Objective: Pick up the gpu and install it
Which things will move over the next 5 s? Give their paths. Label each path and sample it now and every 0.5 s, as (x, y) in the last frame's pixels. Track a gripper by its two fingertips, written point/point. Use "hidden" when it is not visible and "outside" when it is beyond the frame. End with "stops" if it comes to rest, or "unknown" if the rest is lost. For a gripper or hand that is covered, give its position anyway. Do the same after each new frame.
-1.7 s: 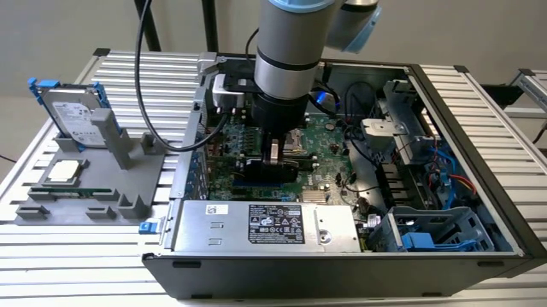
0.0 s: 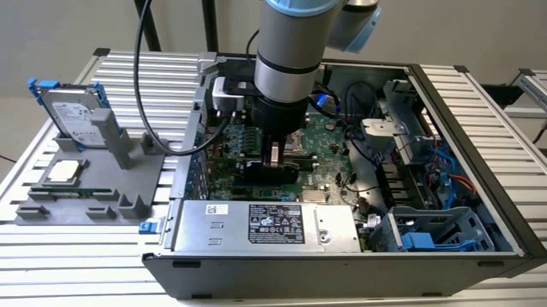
gripper: (267, 172)/(267, 172) (267, 173)/(267, 173) (267, 173)/(267, 173) (266, 173)/(266, 173) (265, 176)/(265, 176) (265, 177)/(265, 177) (265, 174)/(265, 179) (266, 155)/(266, 193) (266, 150)/(267, 190) (267, 142)/(268, 182) (268, 137)/(268, 177)

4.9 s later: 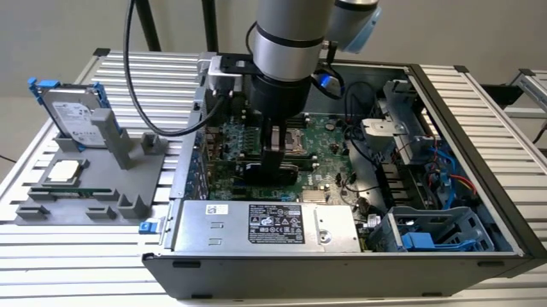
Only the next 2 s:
gripper: (268, 138)/(268, 177) (267, 159)/(267, 159) (267, 157)/(267, 157) (268, 154)/(268, 154) (268, 152)/(268, 152)

